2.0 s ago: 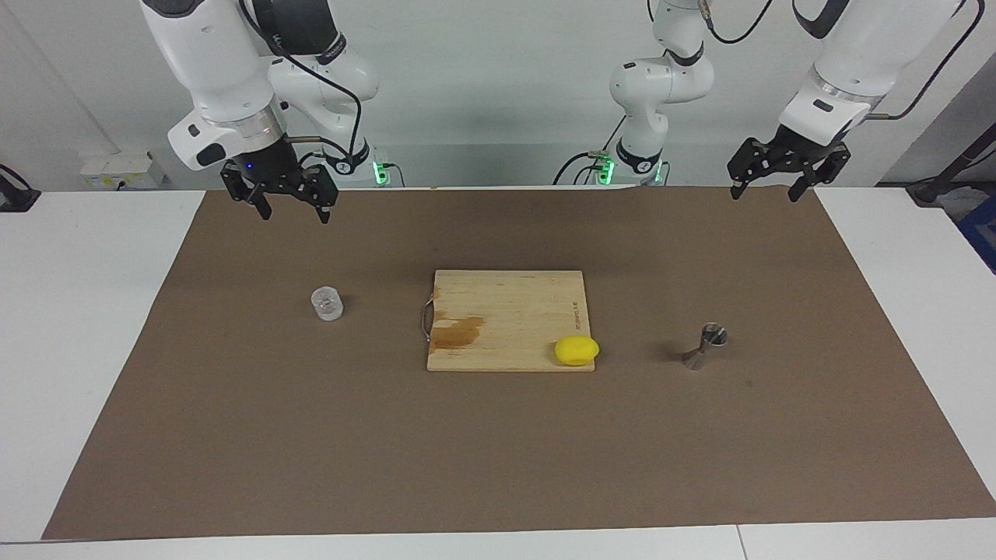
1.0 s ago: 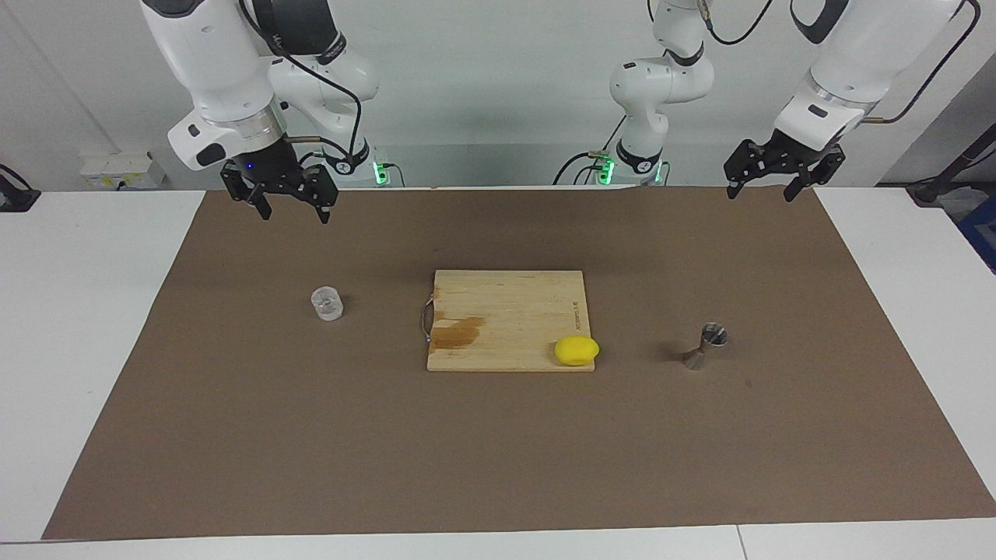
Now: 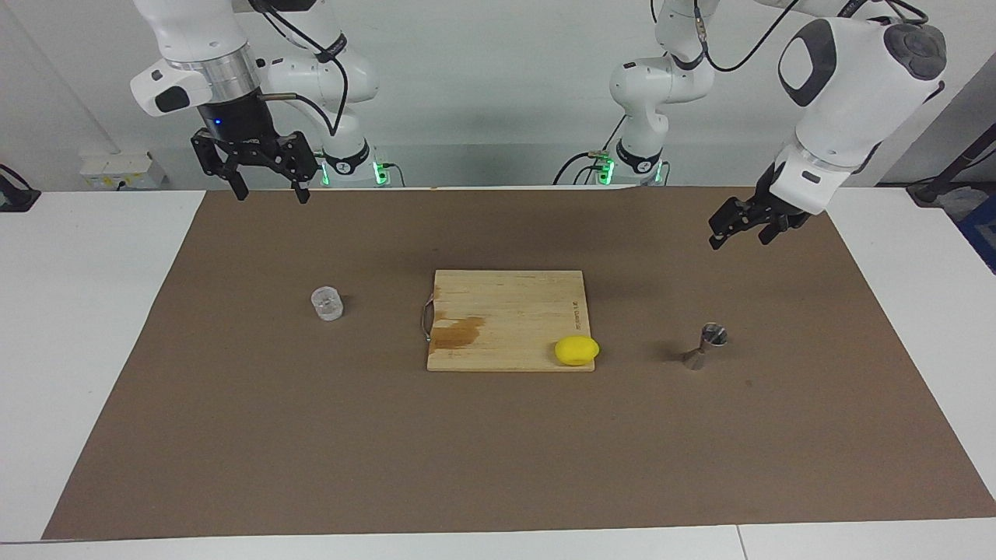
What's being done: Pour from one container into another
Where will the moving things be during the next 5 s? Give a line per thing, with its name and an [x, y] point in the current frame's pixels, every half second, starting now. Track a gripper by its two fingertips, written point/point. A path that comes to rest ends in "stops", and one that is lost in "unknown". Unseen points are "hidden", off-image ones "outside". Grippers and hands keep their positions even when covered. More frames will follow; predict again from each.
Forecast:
metal jigger: [705, 345] [705, 345] [705, 345] [705, 345] [705, 345] [705, 345] [705, 345] [709, 348] [672, 345] [573, 336] [481, 322]
robot's left gripper: [717, 245]/[762, 240] [724, 282]/[736, 255] [743, 326]/[719, 286] [747, 341]/[718, 302] [735, 351]/[704, 312] [729, 362]/[698, 325] [730, 362]/[701, 329] [722, 358]/[705, 338] [694, 355]/[677, 332] [572, 349]/[559, 324] [476, 329]/[465, 308]
robot's right gripper: [246, 196]/[303, 199] [246, 196]/[303, 199] [233, 189]/[289, 195] [238, 187]/[293, 192] [238, 185]/[294, 190] [239, 185]/[295, 190] [240, 181]/[296, 186] [226, 184]/[276, 197] [246, 190]/[284, 212] [269, 190]/[288, 222] [269, 200]/[273, 238]

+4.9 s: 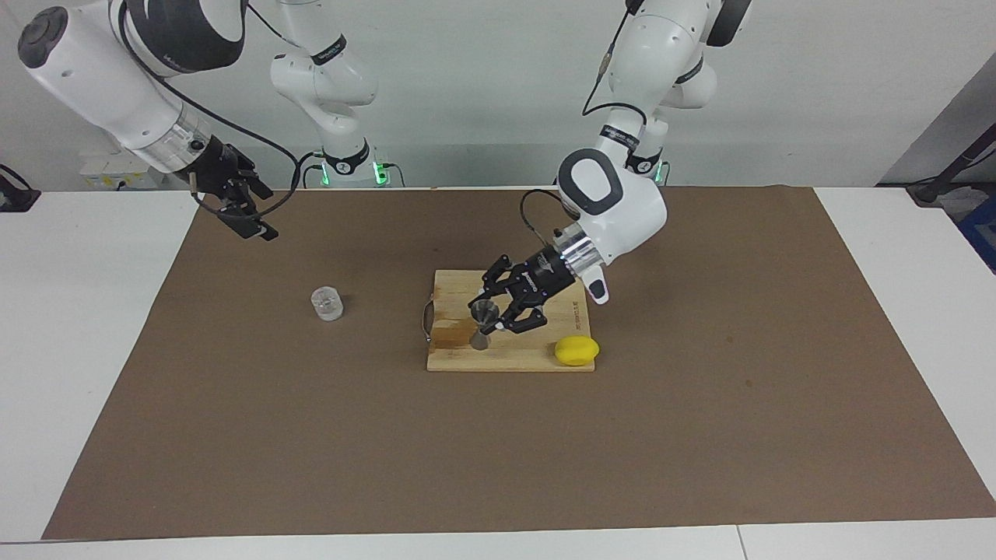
metal jigger: [482, 324] [464, 311] [470, 313] [467, 312] stops
small clear cup: [327, 303] [327, 303] [327, 303] [327, 303] [327, 303] [327, 303] [327, 304] [326, 306] [326, 306] [338, 306] [367, 306]
robot's left gripper: [483, 332]/[471, 310] [458, 318]/[449, 298] [463, 321]/[455, 302] [463, 321]/[455, 302] [457, 318]/[451, 299] [448, 314]/[443, 296] [455, 321]/[446, 290] [452, 313]/[445, 278] [495, 300]/[492, 266] [568, 323]/[579, 298] [636, 333]/[666, 312]
robot's right gripper: [269, 198]/[273, 236] [279, 229]/[276, 267] [289, 268]/[283, 305] [301, 280]/[295, 315] [315, 292]/[310, 327] [325, 293]/[319, 327] [331, 295]/[327, 325] [332, 302]/[329, 321] [330, 301]/[326, 320] [342, 301]/[338, 320] [369, 300]/[366, 322]

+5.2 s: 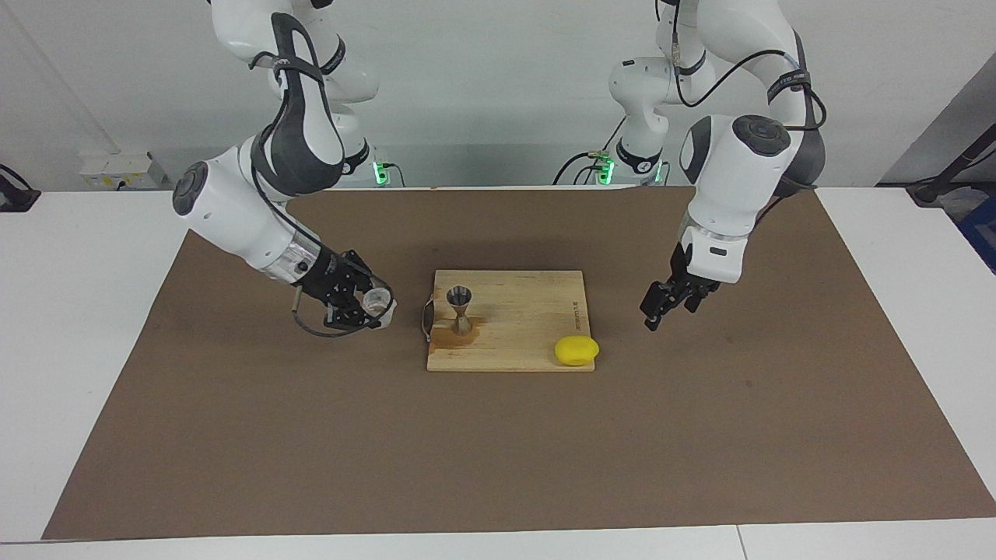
small clear cup: [378, 306] [413, 305] [432, 300] stops
robot's left gripper: [652, 327]/[689, 310] [683, 291]/[730, 287] [720, 231]/[770, 225] [734, 201]/[787, 198] stops
robot's right gripper: [381, 302]/[377, 324] [410, 303]/[411, 325] [428, 292]/[434, 313] stops

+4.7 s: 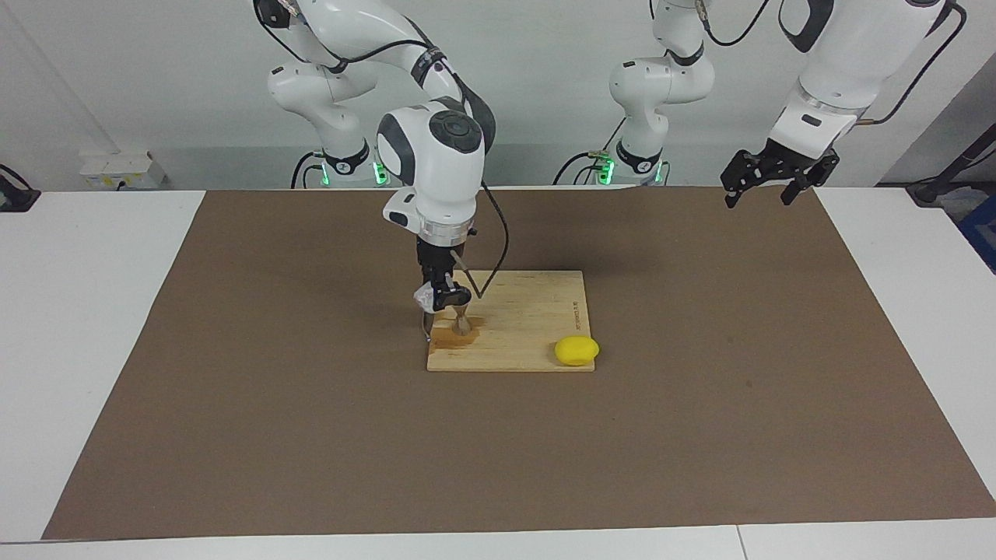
small clear cup: [431, 296] [427, 298] [418, 301] [392, 307] [363, 311] [330, 307] [311, 305] stops
robot's right gripper: [429, 289]/[438, 308] [427, 289]/[434, 309] [417, 294]/[420, 315] [401, 305]/[399, 328] [367, 306]/[364, 327] [332, 301]/[329, 320] [312, 299]/[310, 317] [305, 293]/[299, 323] [280, 282]/[277, 315] [300, 259]/[315, 288] [325, 250]/[352, 273]

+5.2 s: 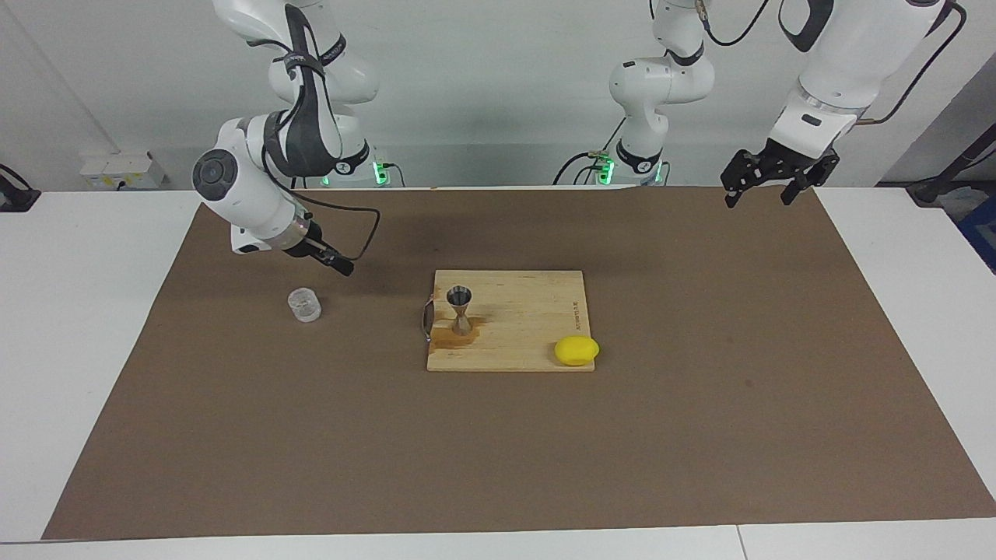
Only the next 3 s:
robot's right gripper: [318, 252]/[349, 272] [287, 268]/[329, 277] [253, 251]/[302, 258] [229, 204]/[284, 210] stops

